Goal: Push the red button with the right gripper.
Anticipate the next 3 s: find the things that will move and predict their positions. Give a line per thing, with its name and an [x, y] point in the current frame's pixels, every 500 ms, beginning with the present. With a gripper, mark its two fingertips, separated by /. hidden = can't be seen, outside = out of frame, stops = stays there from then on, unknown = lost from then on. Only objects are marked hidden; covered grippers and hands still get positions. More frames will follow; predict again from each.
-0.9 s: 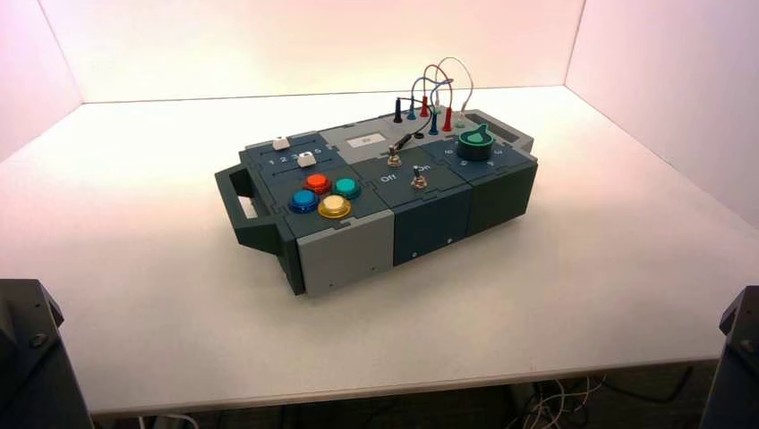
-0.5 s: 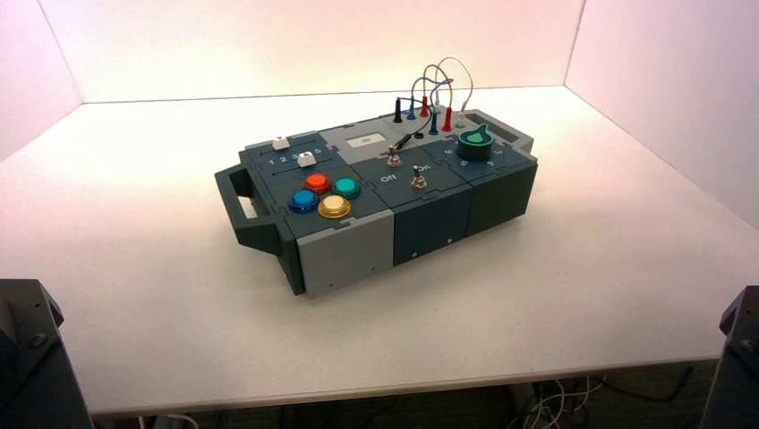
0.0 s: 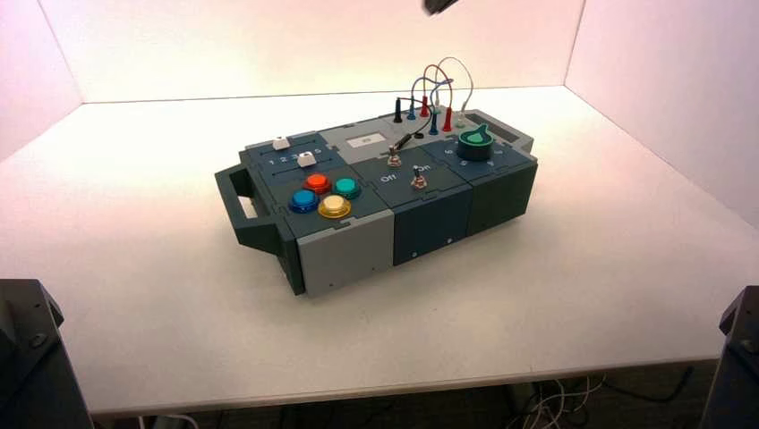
robot's right gripper: outside [365, 39]/[365, 39] [338, 119]/[338, 119] [325, 144]/[326, 144] [312, 162]/[312, 162] [317, 172]/[317, 172] [316, 174]/[316, 174]

